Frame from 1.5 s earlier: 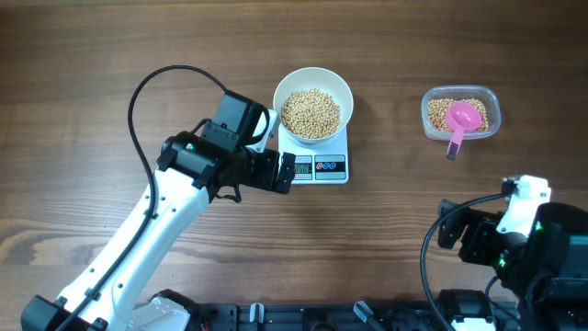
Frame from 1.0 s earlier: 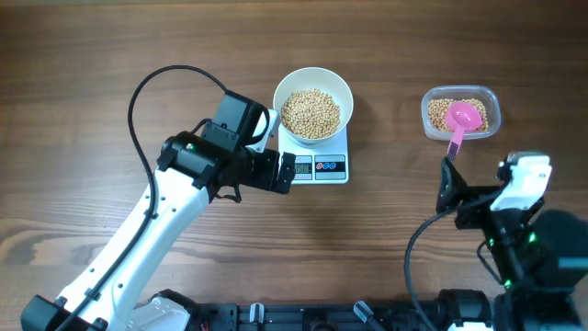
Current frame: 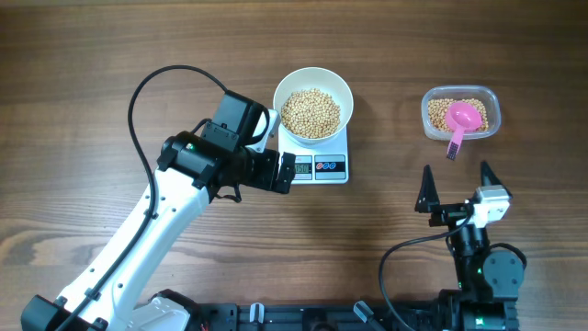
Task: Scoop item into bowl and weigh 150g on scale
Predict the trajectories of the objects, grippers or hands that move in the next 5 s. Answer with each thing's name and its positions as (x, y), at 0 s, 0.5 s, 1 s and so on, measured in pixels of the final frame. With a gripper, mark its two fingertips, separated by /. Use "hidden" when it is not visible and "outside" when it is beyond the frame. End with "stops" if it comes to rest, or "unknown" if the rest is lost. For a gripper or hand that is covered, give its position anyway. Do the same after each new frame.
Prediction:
robot's left gripper: (250, 163)/(294, 173) (250, 163)/(294, 173) (250, 163)/(294, 173) (250, 163)/(294, 173) (250, 163)/(294, 174) (249, 160)/(291, 181) (225, 176)/(266, 200) (204, 175)/(248, 194) (198, 172)/(243, 190) stops

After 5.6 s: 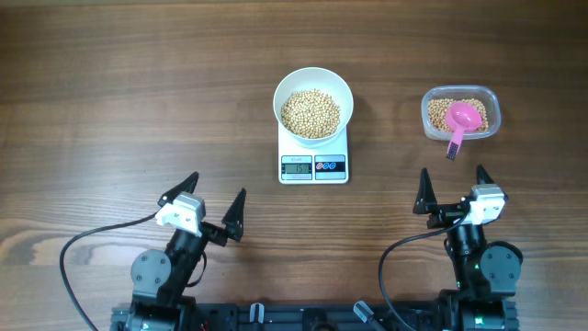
robot's left gripper: (198, 173)/(243, 190) (191, 173)/(236, 186) (187, 173)/(233, 185) (180, 173)/(226, 182) (150, 176)/(200, 175) (147, 176)/(198, 175) (149, 176)/(200, 175) (156, 175)/(206, 176) stops

